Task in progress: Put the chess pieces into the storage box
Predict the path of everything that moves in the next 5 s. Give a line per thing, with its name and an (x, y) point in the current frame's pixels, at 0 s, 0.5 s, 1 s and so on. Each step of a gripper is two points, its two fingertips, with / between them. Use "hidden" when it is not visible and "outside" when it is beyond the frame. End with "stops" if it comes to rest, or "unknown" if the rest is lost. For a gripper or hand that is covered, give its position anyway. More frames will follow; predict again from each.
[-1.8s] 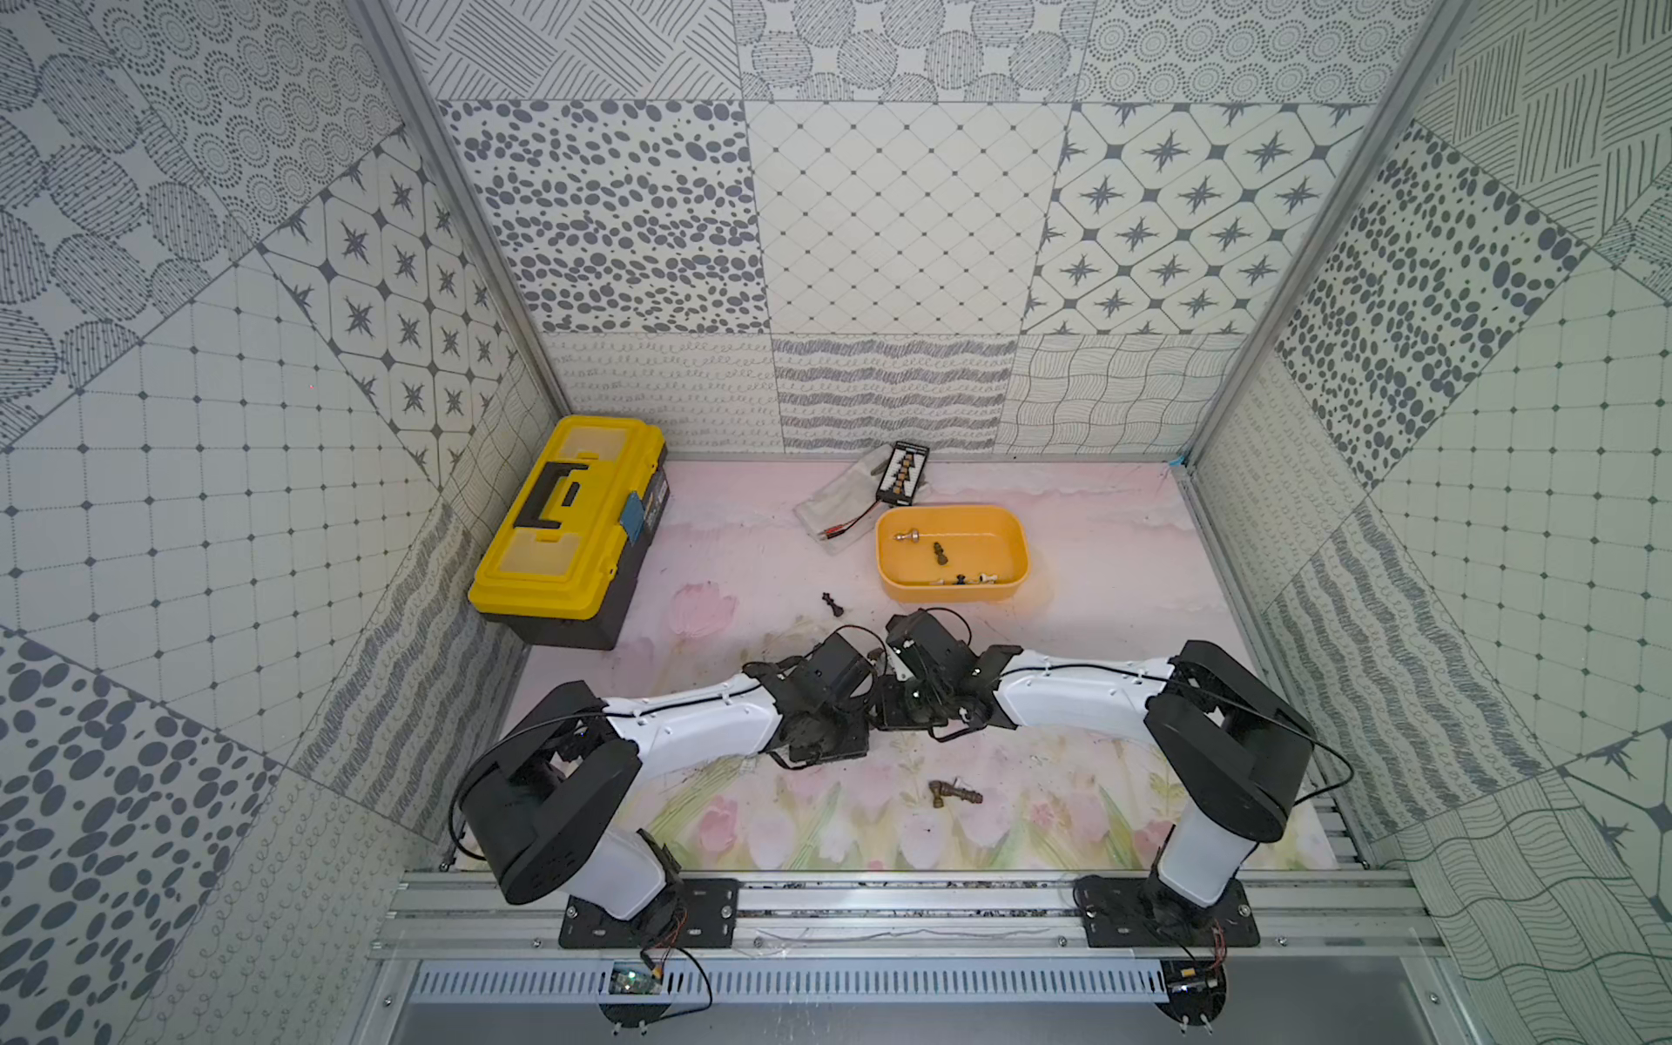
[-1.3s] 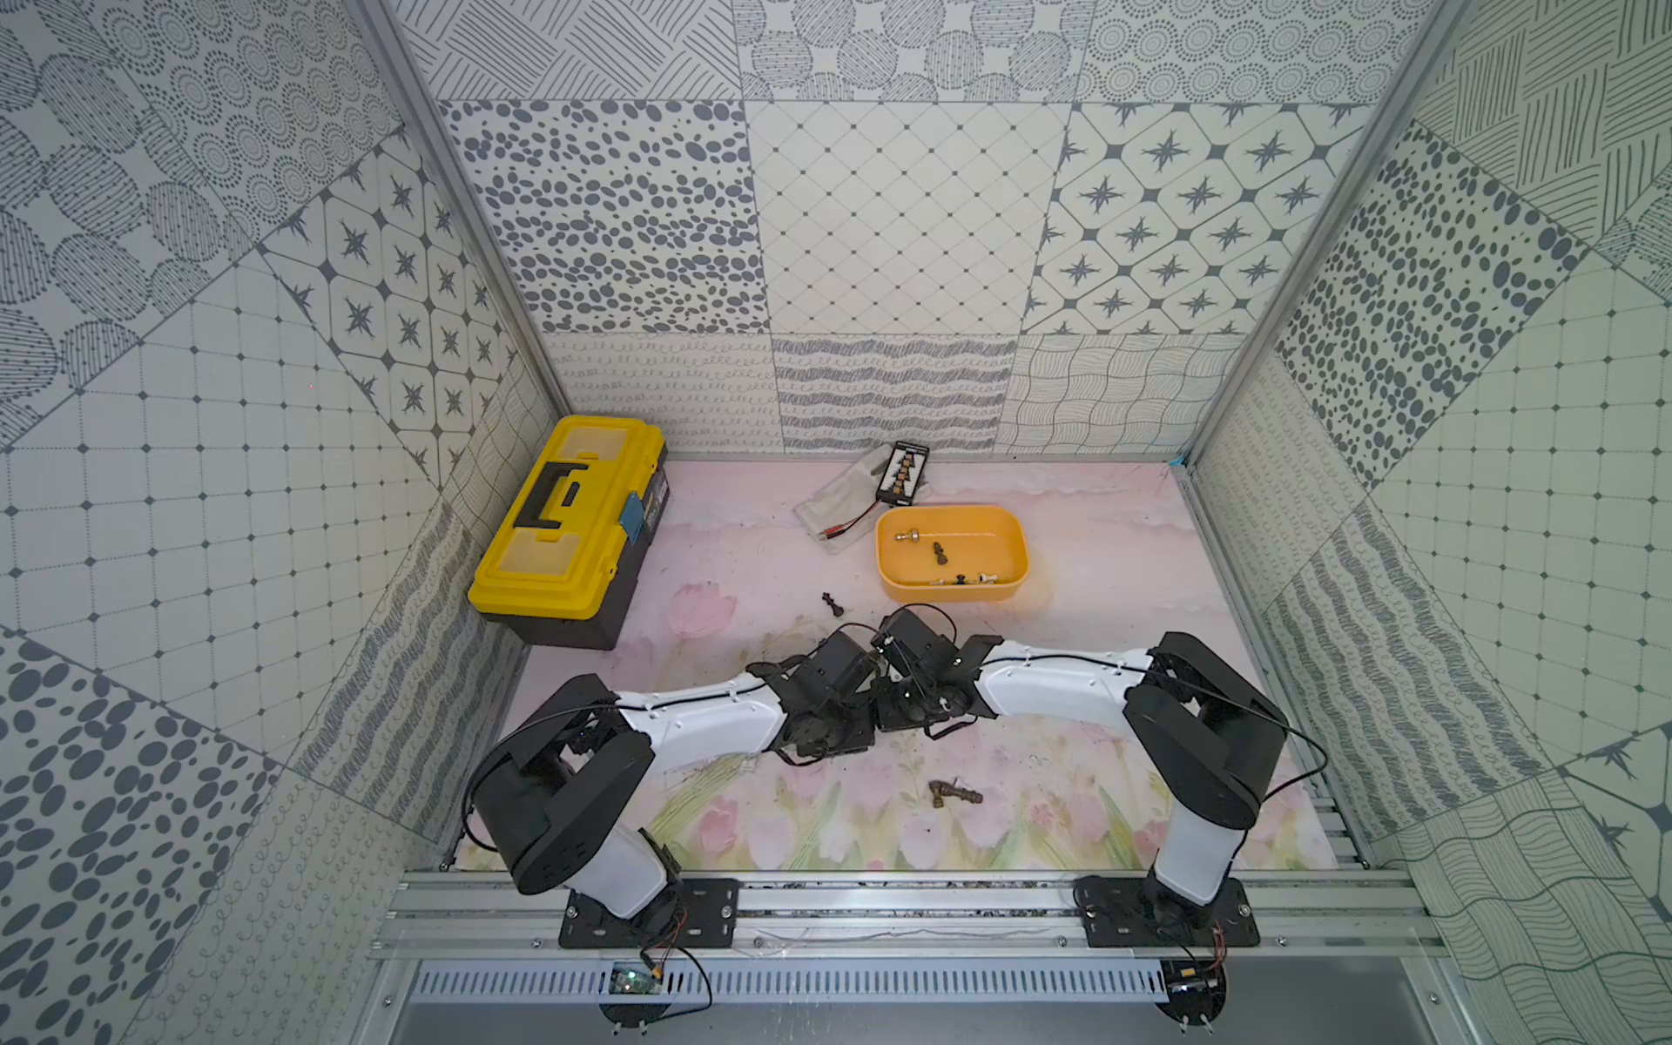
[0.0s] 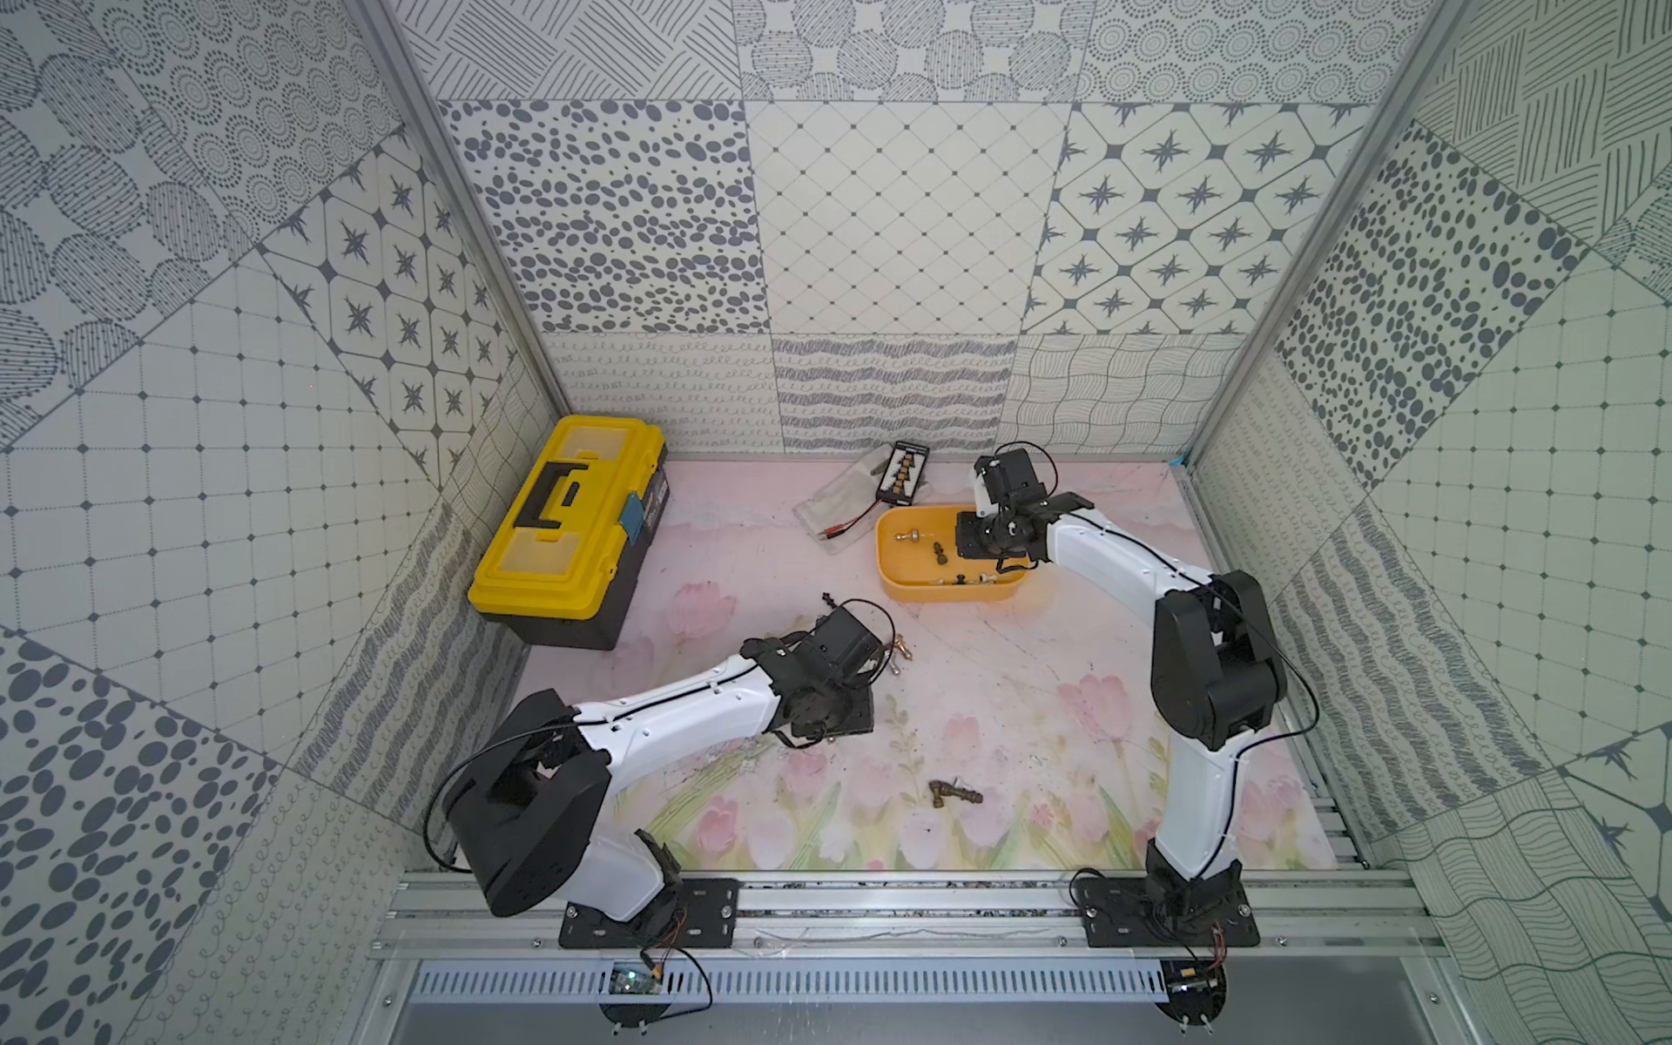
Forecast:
robot's left gripper: (841, 719)/(868, 716) (825, 712)/(853, 710) (808, 737)/(835, 737) (836, 742)/(861, 742) (842, 741)/(851, 741) (840, 745)/(847, 745) (838, 750)/(844, 751) (841, 751)/(848, 752) (834, 753)/(851, 754) (828, 738)/(852, 739) (827, 729)/(852, 731)
robot's right gripper: (957, 540)/(970, 541) (948, 531)/(972, 531) (885, 638)/(905, 635) (851, 700)/(868, 700) (845, 707)/(863, 707) (839, 719)/(858, 720) (833, 715)/(850, 719) (848, 712)/(852, 713) (882, 633)/(887, 634) (958, 537)/(963, 537) (968, 517)/(989, 517)

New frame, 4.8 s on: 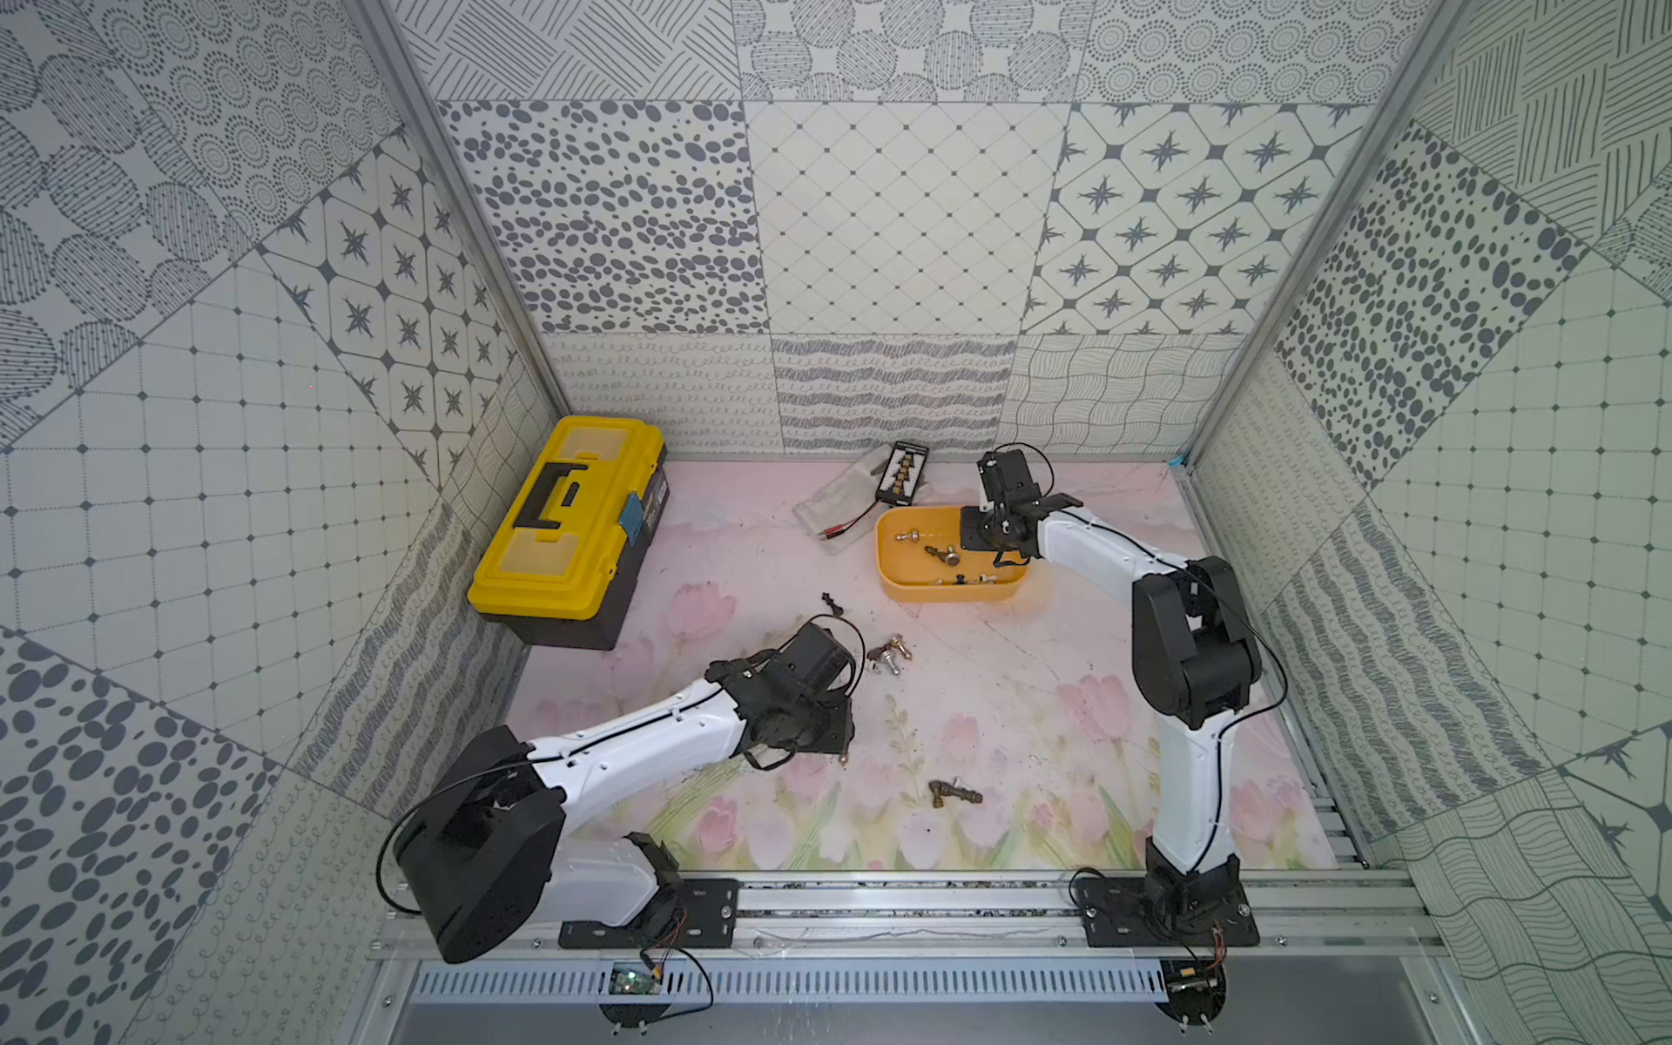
gold chess pawn: (841, 758) (841, 758) (841, 758) hidden hidden hidden hidden hidden hidden (927, 572) (927, 572)
robot's left gripper: (826, 732)/(851, 733) (847, 717)/(871, 723) (845, 722)/(871, 727) (823, 752)/(848, 757) (832, 748)/(851, 752) (839, 739)/(846, 740) (914, 625)/(921, 627) (935, 568)/(941, 570) (925, 564)/(943, 567) (901, 648)/(921, 655) (890, 782)/(913, 789)
robot's right gripper: (970, 529)/(982, 530) (984, 507)/(1008, 509) (966, 661)/(989, 660) (965, 673)/(987, 673) (960, 675)/(981, 675) (960, 671)/(982, 672) (1015, 614)/(1037, 618) (1015, 610)/(1037, 614) (996, 616)/(1017, 619) (953, 738)/(975, 737) (975, 787)/(994, 791)

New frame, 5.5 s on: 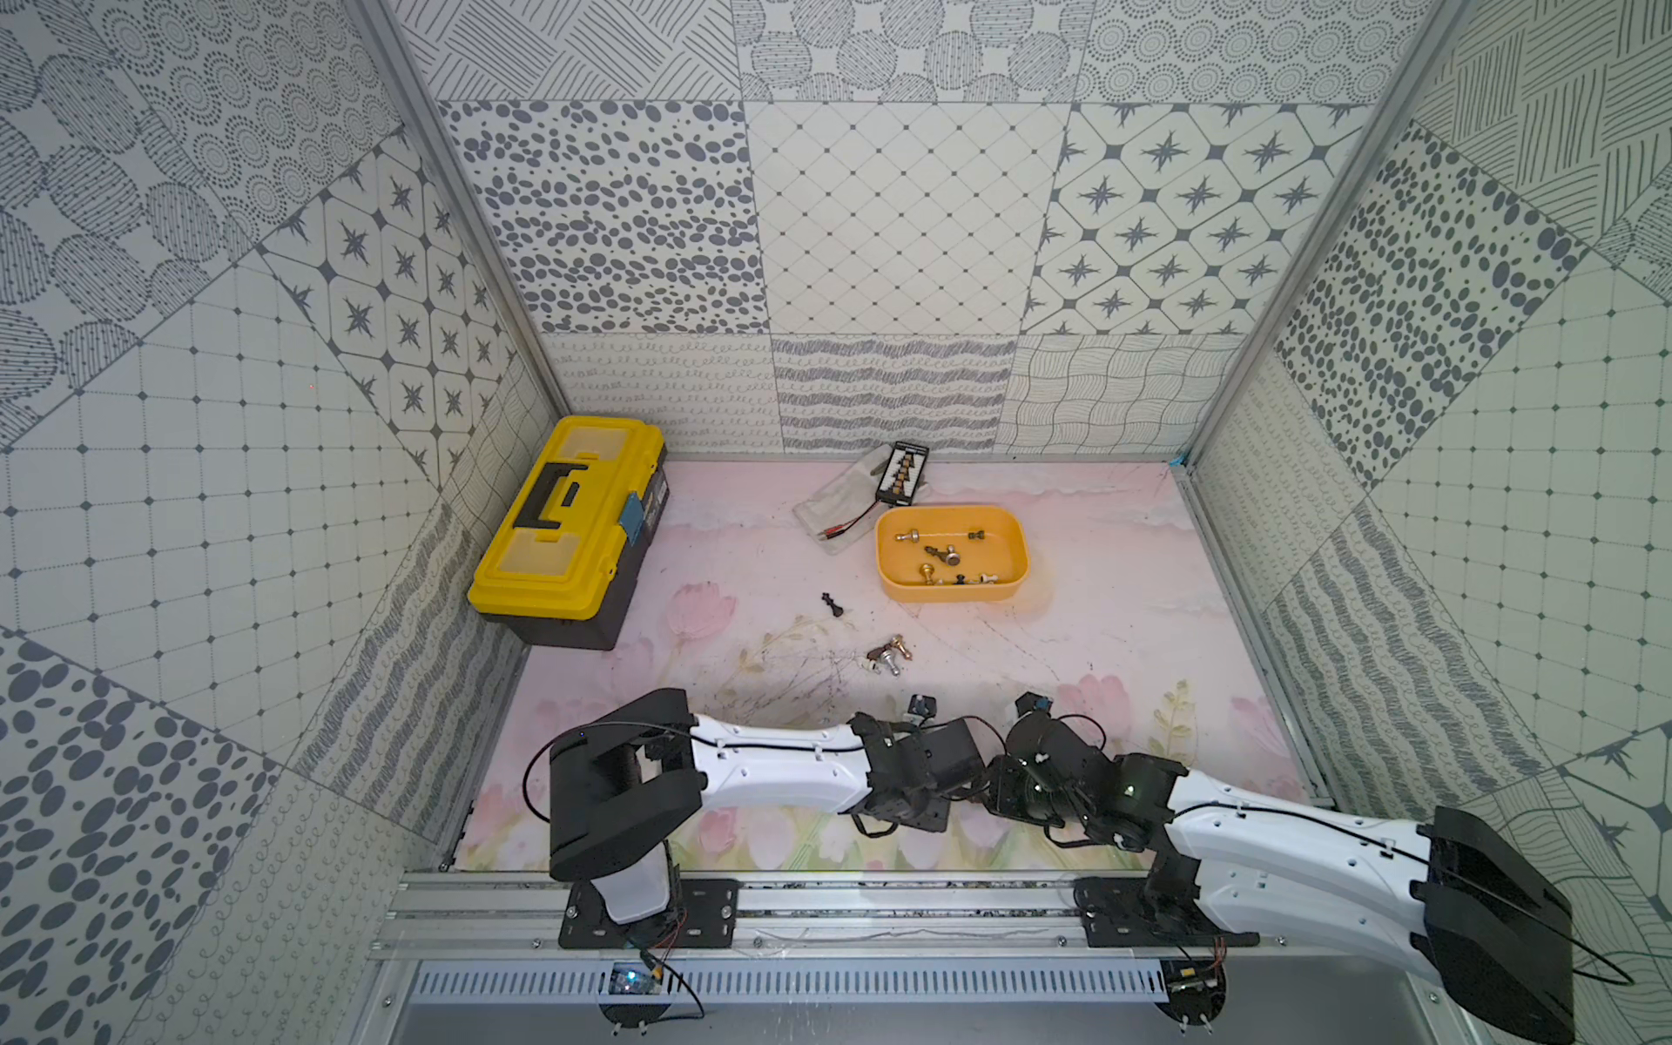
robot's left gripper: (911, 800)/(933, 805) (929, 801)/(952, 807) (932, 795)/(959, 801) (920, 786)/(946, 791) (913, 777)/(933, 779) (921, 767)/(929, 768) (896, 772)/(904, 773) (884, 773)/(892, 773) (878, 776)/(886, 776) (878, 783)/(886, 783) (868, 770)/(876, 770)
robot's right gripper: (974, 786)/(990, 791) (969, 785)/(985, 789) (964, 783)/(985, 789) (965, 774)/(977, 778) (988, 772)/(991, 773) (957, 764)/(978, 767) (936, 764)/(959, 765) (920, 758)/(940, 759) (899, 771)/(919, 767) (896, 781)/(912, 775) (896, 777)/(906, 773)

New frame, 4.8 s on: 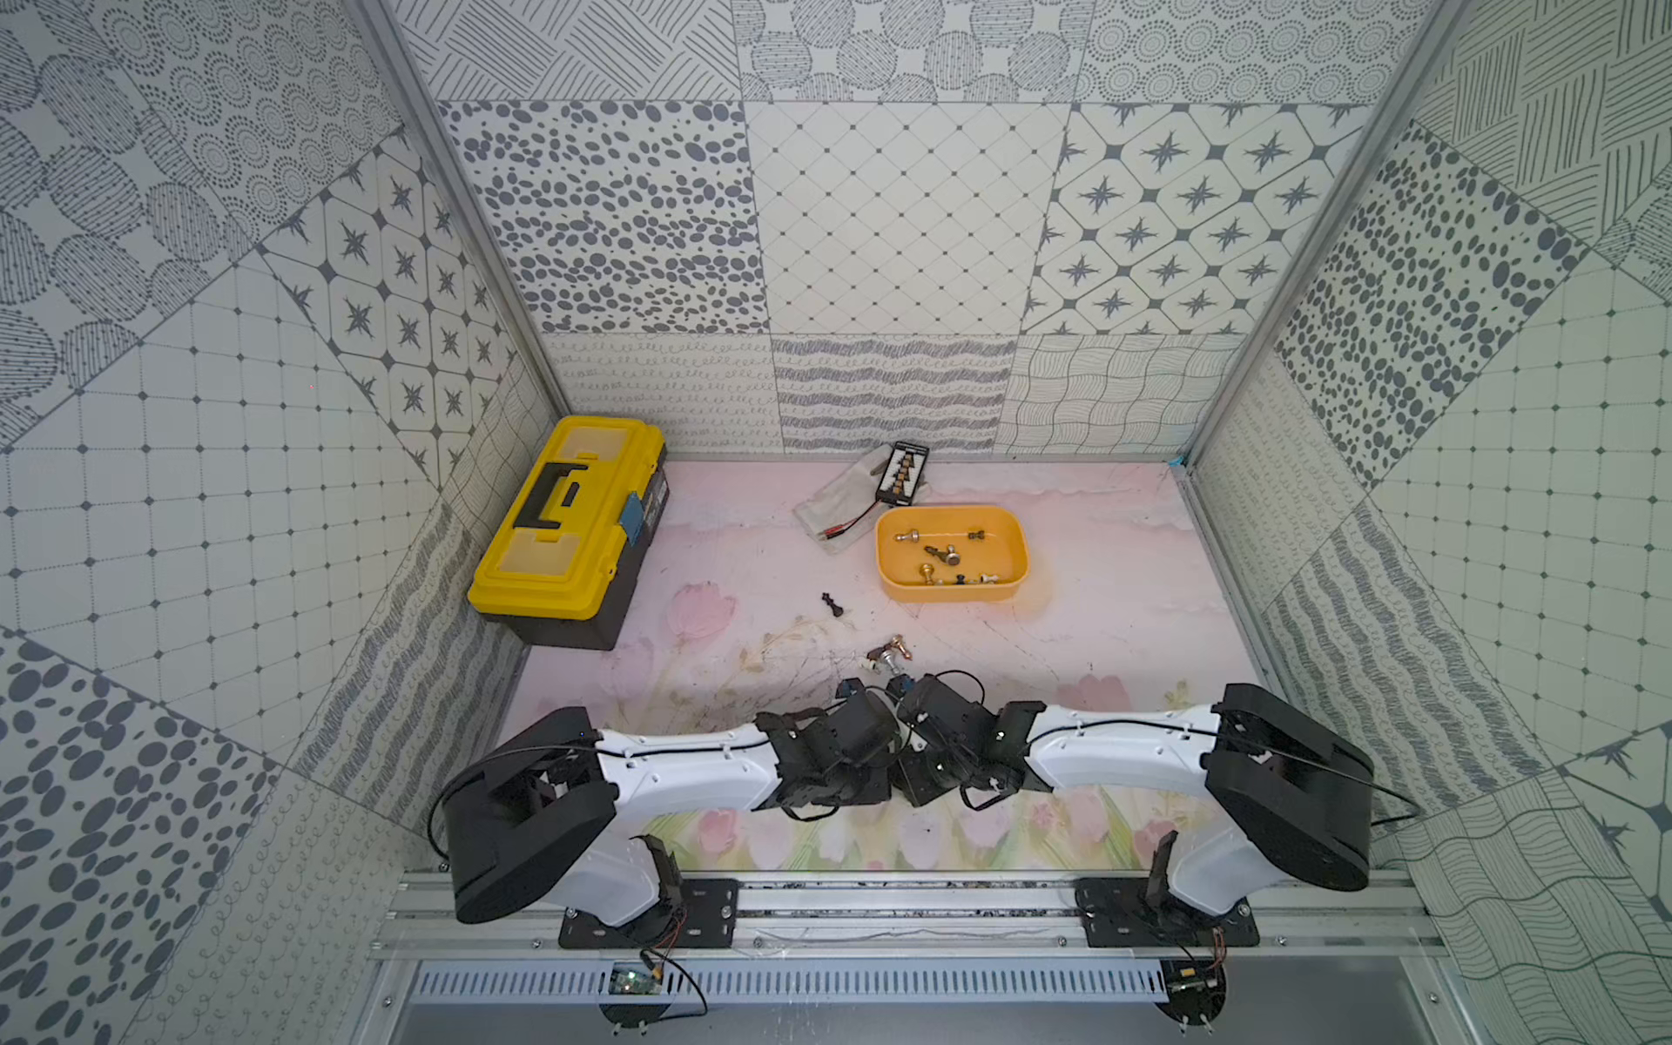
robot's left gripper: (876, 780)/(884, 780) (858, 738)/(865, 738) (916, 630)/(923, 630) (960, 576)/(967, 577) (937, 571)/(960, 573) (878, 666)/(903, 667) (876, 763)/(903, 765) (885, 776)/(911, 777) (885, 776)/(894, 776) stops
robot's right gripper: (894, 780)/(904, 775) (897, 780)/(921, 770) (972, 682)/(995, 683) (985, 693)/(1008, 695) (959, 703)/(982, 704) (924, 724)/(943, 724) (921, 733)/(936, 735) (925, 741)/(938, 743) (909, 761)/(924, 764) (890, 755)/(906, 759) (886, 747)/(898, 751)

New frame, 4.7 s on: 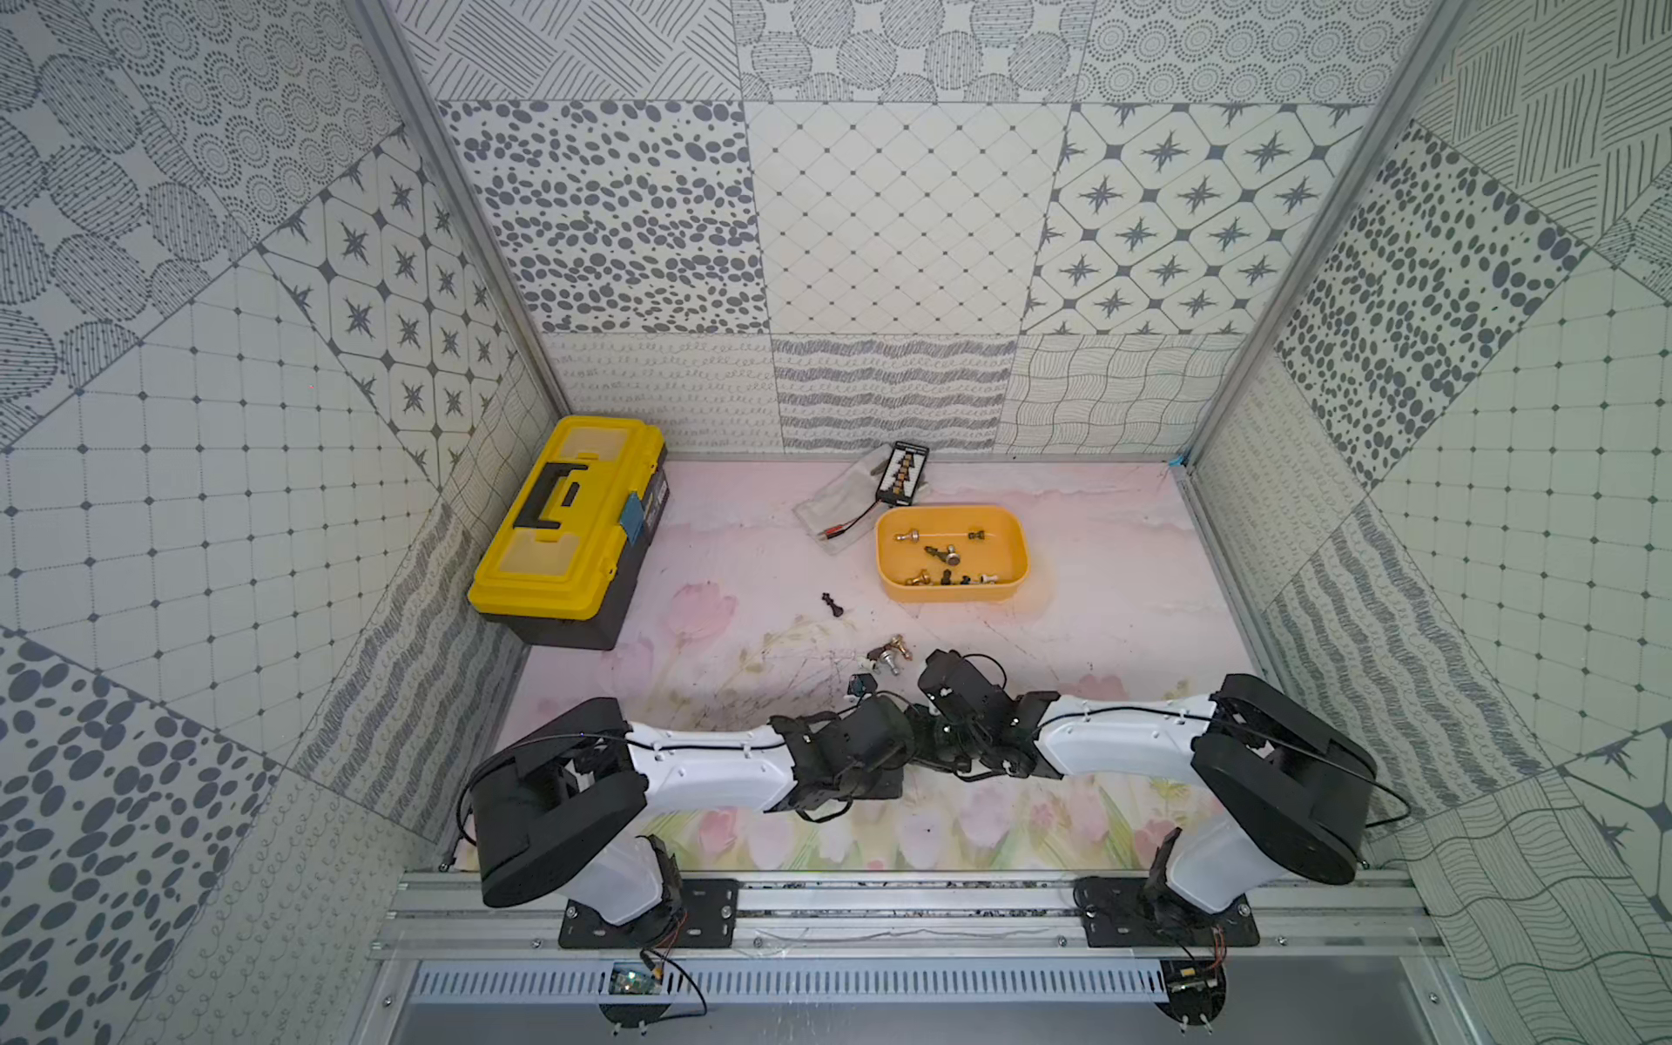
robot's left gripper: (885, 774)/(894, 774) (883, 776)/(891, 776) (877, 777)/(886, 777) (875, 772)/(884, 772) (864, 770)/(873, 771) (895, 674)/(905, 674) (920, 541)/(928, 541) (920, 535)/(936, 535) (893, 542)/(911, 542) (820, 646)/(837, 646) (814, 663)/(831, 663)
robot's right gripper: (884, 746)/(901, 751) (890, 751)/(898, 753) (921, 718)/(929, 721) (945, 565)/(952, 567) (930, 549)/(951, 550) (980, 534)/(1003, 539) (980, 557)/(1002, 564) (967, 568)/(990, 573) (917, 603)/(939, 601) (890, 640)/(910, 639) (887, 648)/(906, 647)

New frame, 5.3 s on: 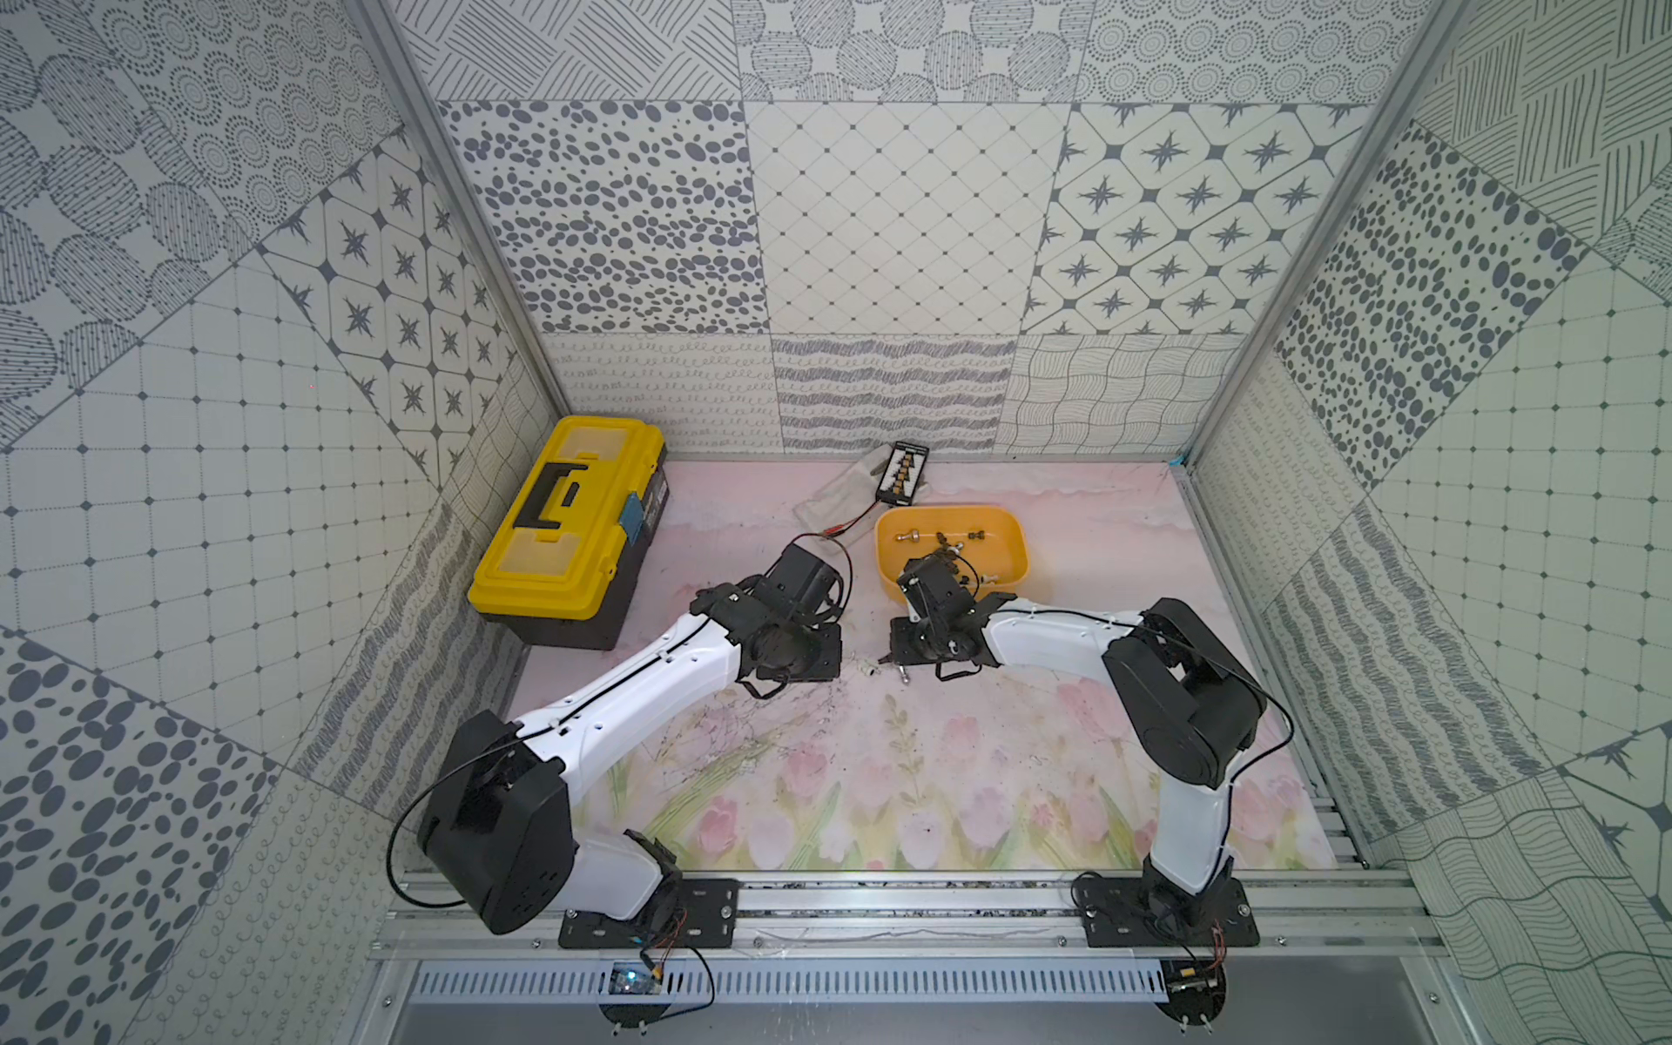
robot's left gripper: (816, 664)/(833, 663) (817, 672)/(835, 671) (825, 673)/(841, 673) (831, 671)/(847, 670) (845, 651)/(861, 651) (856, 639)/(869, 639) (840, 660)/(853, 660) (837, 681)/(848, 680) (869, 653)/(882, 652) (884, 654)/(896, 653) (887, 664)/(898, 664)
robot's right gripper: (893, 645)/(909, 644) (894, 644)/(907, 645) (900, 639)/(912, 639) (925, 572)/(938, 573) (986, 536)/(999, 537) (978, 524)/(1000, 525) (912, 600)/(933, 593) (911, 662)/(927, 656) (900, 685)/(917, 680) stops

